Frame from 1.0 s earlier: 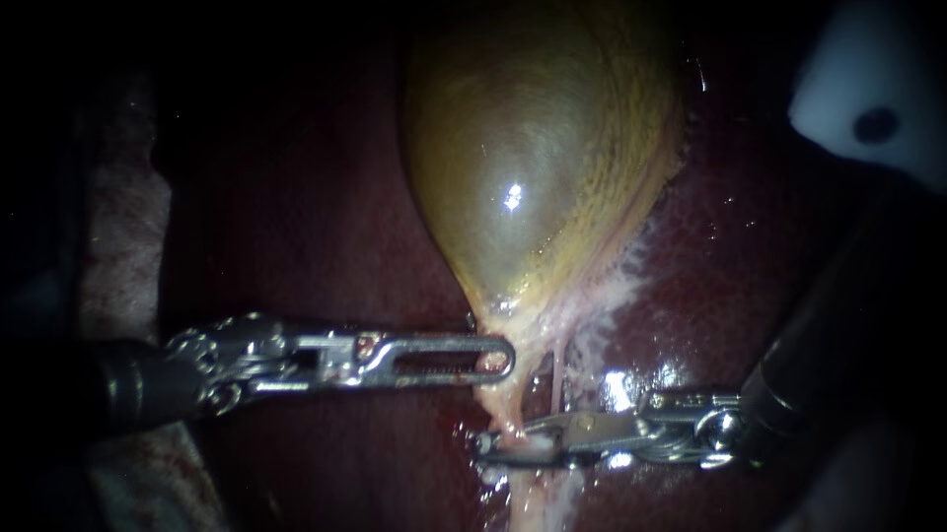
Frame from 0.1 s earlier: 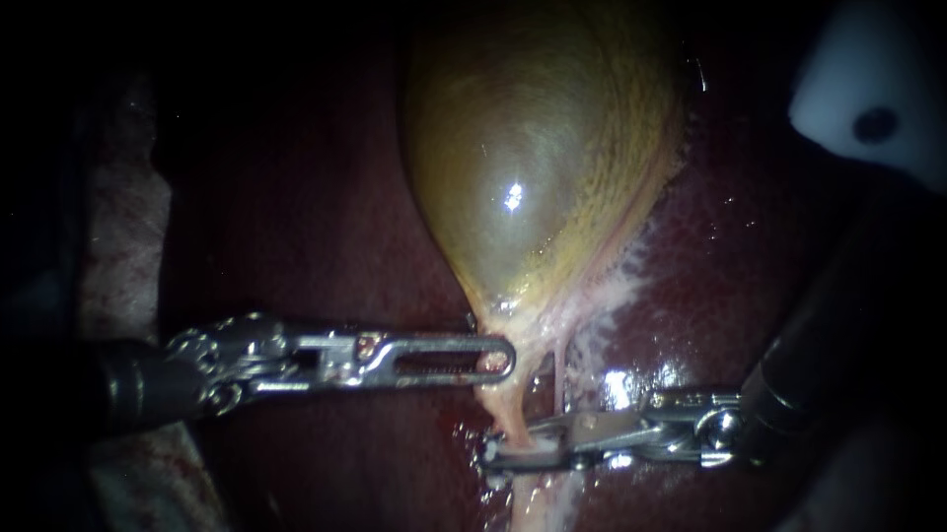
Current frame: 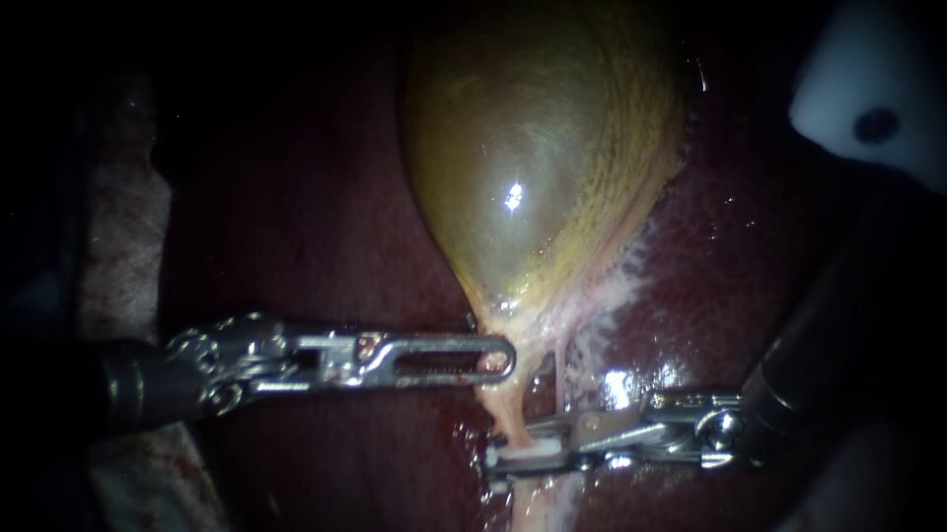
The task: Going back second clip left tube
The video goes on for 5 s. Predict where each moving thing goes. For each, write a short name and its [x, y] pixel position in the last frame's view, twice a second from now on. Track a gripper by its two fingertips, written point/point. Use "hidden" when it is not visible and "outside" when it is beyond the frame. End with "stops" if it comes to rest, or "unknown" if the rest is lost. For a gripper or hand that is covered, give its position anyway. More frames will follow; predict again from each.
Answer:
left gripper: [515, 356]/[509, 362] [515, 356]/[509, 362] [515, 356]/[509, 362] [515, 356]/[509, 362] [517, 357]/[511, 363] [518, 358]/[512, 364] [518, 359]/[512, 365] [518, 359]/[512, 365] [518, 359]/[512, 365] [525, 358]/[519, 364] [536, 356]/[530, 362]
right gripper: [485, 471]/[488, 437] [493, 480]/[494, 432] [493, 488]/[493, 436] [482, 489]/[484, 433] [475, 486]/[482, 427] [485, 480]/[497, 420] [521, 469]/[538, 408] [566, 447]/[578, 379] [611, 425]/[617, 350] [629, 416]/[633, 338] [629, 416]/[633, 337]

